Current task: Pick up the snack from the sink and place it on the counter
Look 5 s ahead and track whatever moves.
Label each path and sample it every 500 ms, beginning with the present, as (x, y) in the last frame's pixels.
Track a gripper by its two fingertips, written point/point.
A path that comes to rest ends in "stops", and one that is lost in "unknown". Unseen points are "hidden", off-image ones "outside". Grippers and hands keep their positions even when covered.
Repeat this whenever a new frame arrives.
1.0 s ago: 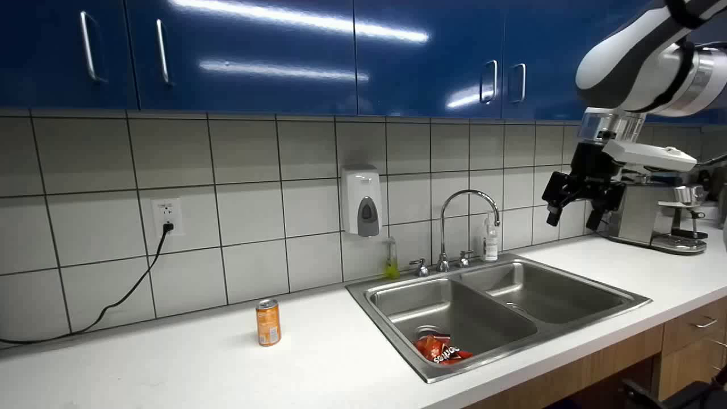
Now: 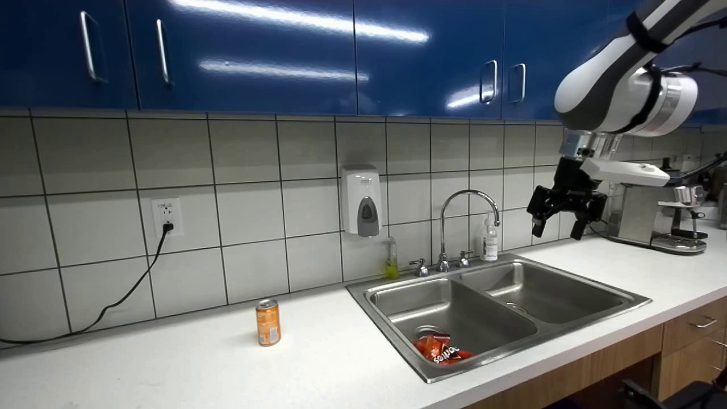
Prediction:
red Doritos chip bag: (443, 352) (443, 352) (443, 352) (443, 352) (443, 352) (443, 352) (443, 352) (443, 352) (442, 348) (441, 345) (441, 336)
gripper: (573, 238)/(539, 237) (534, 270)/(500, 271) (523, 302)/(489, 303) (500, 316)/(469, 319) (482, 324)/(453, 328) (469, 337)/(440, 342) (462, 344)/(434, 351) (453, 350)/(439, 354) (445, 349)/(444, 349) (444, 347)/(443, 347) (445, 334)/(444, 334)

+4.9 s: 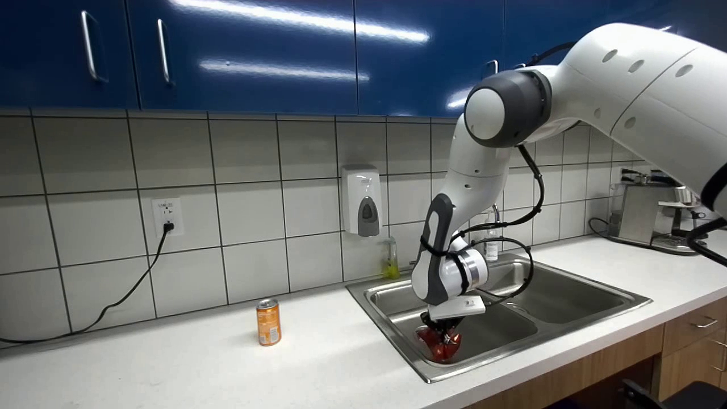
red Doritos chip bag: (440, 342) (445, 318) (442, 302) (425, 309) (400, 335) (377, 352) (365, 360) (360, 363) stops
gripper: (444, 339)/(444, 339) (451, 316)/(450, 316) (450, 293)/(449, 293) (430, 304)/(430, 304) (405, 328)/(405, 328) (384, 344)/(383, 344) (371, 352)/(370, 352) (366, 354)/(366, 354) (371, 350)/(358, 357) (379, 342)/(346, 358) (390, 316)/(356, 327)

